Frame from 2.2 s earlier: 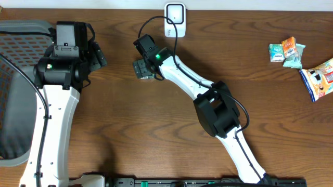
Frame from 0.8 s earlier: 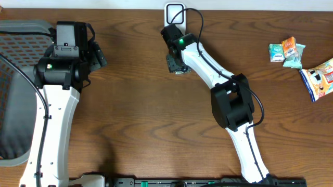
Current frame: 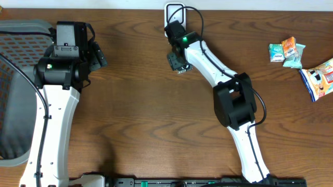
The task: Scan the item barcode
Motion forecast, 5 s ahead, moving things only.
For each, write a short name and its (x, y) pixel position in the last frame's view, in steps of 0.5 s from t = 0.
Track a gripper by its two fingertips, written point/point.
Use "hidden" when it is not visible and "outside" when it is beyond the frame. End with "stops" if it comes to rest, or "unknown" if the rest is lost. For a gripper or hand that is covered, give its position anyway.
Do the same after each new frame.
small dark green box with round white label: (183, 66) (187, 71) (184, 73) (180, 73) (178, 71) stops
robot's right gripper: (176, 64)/(190, 59) (180, 69)/(192, 67) (176, 74)/(189, 75) (171, 69)/(184, 78) (169, 64)/(183, 75) (170, 63)/(189, 71) (172, 65)/(187, 50) (176, 71)/(186, 52) (176, 74)/(184, 56) (175, 78)/(182, 60) (175, 80)/(181, 63)

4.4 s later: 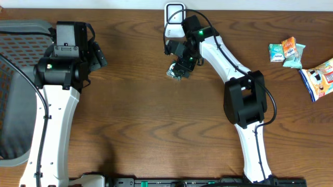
small dark green box with round white label: (176, 71) (175, 71) (174, 72) (175, 70) (176, 65) (178, 59) (186, 42) (195, 26) (188, 26) (191, 25) hidden
robot's right gripper: (176, 75)/(183, 57) (174, 81)/(181, 63) (175, 80)/(182, 63) (176, 77)/(181, 65) (175, 74)/(180, 65) (178, 66)/(184, 57) (174, 50)/(180, 42) (193, 34)/(197, 32) (187, 34)/(190, 32) (191, 29)/(201, 25) (188, 0)/outside

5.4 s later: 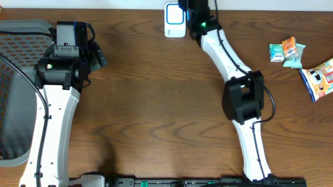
robot's right gripper: outside (177, 3)/outside (185, 10)/outside (185, 5)/outside (238, 5)/outside (277, 29)/(299, 29) (261, 27)/(286, 28) (215, 27)/(240, 20) (207, 35)/(233, 25) (256, 42)/(290, 40) (263, 54)/(298, 52)

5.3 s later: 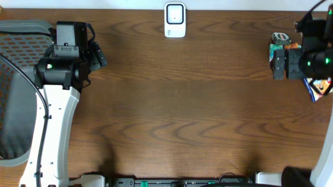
robot's right gripper: (272, 64)/(308, 63) (263, 90)/(298, 89) (262, 91)/(295, 95) (261, 94)/(294, 99) (258, 97)/(289, 102) (253, 97)/(283, 100) (242, 104)/(271, 102) (241, 113)/(271, 110) (242, 115)/(273, 112) (238, 114)/(268, 110) (238, 111)/(268, 108)

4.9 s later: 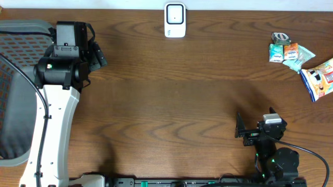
robot's right gripper: (238, 112)/(268, 108) (236, 108)/(264, 105) (237, 105)/(267, 101) (235, 108)/(264, 104) stops

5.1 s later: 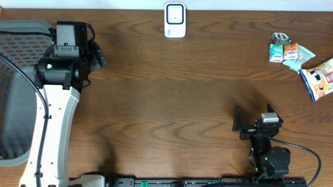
robot's left gripper: (64, 65)/(94, 55) (65, 73)/(95, 64) (82, 74)/(110, 70) (93, 86)/(120, 86) (93, 97)/(120, 98) (93, 104)/(120, 105) (86, 106)/(114, 107) (83, 107)/(111, 106) stops

